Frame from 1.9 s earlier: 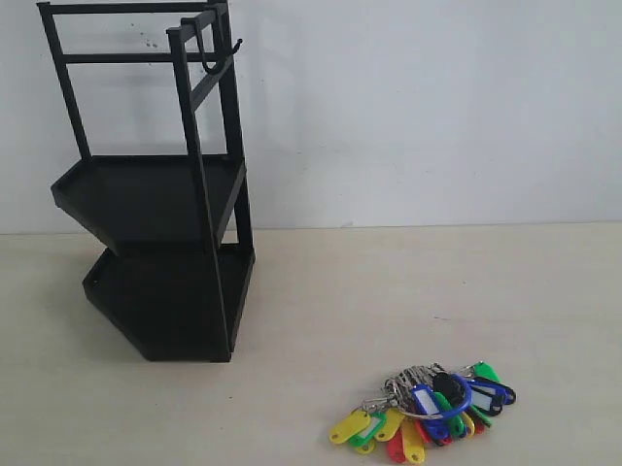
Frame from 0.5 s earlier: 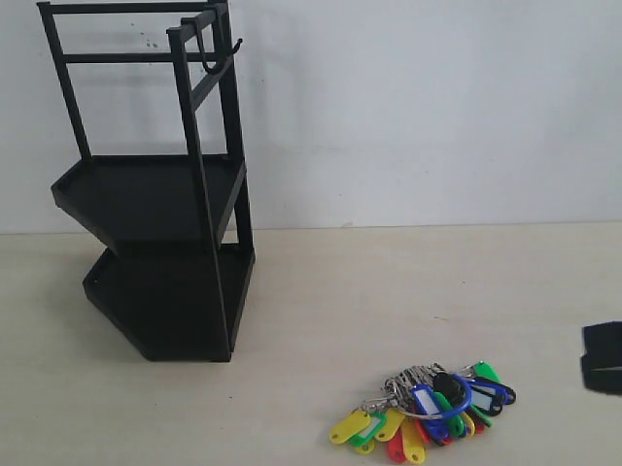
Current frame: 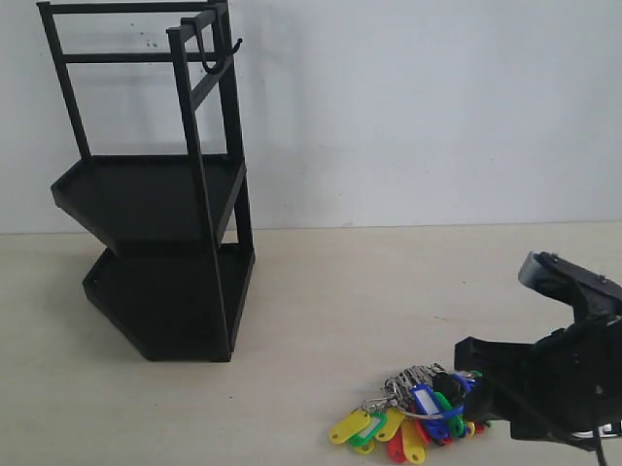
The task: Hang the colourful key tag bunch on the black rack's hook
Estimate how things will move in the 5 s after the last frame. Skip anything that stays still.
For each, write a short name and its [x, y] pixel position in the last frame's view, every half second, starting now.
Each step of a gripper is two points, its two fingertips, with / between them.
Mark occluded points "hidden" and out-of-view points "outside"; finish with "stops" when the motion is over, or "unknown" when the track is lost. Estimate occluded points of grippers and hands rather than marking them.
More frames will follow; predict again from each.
colourful key tag bunch: [426, 411] [426, 411] [426, 411] [425, 411] [418, 412] [428, 389] [402, 316] [370, 273] [345, 187] [296, 158] [277, 136]
robot's right gripper: [464, 409]/[512, 428] [458, 407]/[503, 431] [447, 385]/[489, 413] [439, 379]/[480, 405] [450, 401]/[485, 423] [465, 355]/[469, 357] [442, 255]/[446, 255] [405, 221]/[410, 220] [371, 134]/[376, 133] [310, 105]/[314, 104] [284, 82]/[288, 81]

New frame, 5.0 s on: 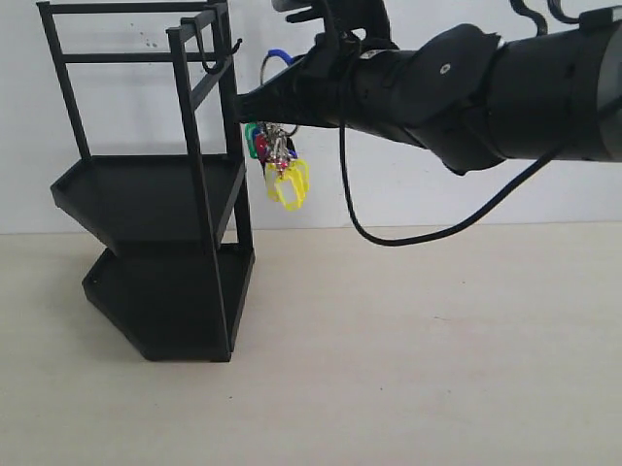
colourful key tag bunch: [277, 136] [245, 129] [228, 119] [228, 131] [231, 157] stops
robot's right gripper: [284, 82]/[288, 81] [251, 73]/[255, 72] [225, 57]/[229, 56] [215, 70]/[224, 68] [197, 83]/[246, 73] [301, 133]/[353, 123] [384, 404]/[384, 404] [391, 412]/[391, 411] outside outside outside

